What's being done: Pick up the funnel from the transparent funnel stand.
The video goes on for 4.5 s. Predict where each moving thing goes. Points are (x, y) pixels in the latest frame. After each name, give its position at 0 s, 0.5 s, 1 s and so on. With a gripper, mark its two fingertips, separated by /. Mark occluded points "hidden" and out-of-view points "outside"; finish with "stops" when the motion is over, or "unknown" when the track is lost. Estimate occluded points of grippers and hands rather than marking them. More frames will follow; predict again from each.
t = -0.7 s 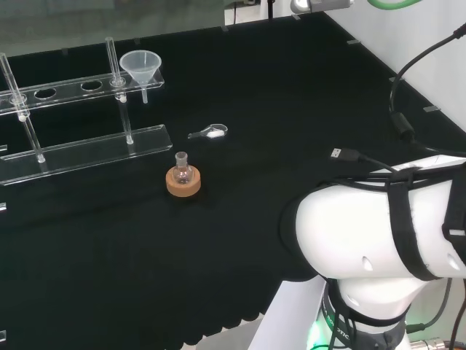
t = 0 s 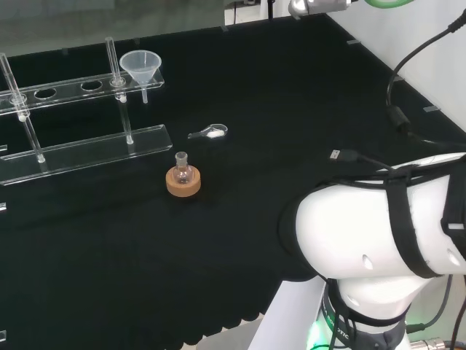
robot gripper: outside outside outside (180, 9)/(178, 3) (160, 30)/(157, 20) (149, 48)/(146, 37) (138, 66)/(136, 54) (131, 80)/(129, 67) (133, 87)/(131, 73) (136, 87)/(134, 76)

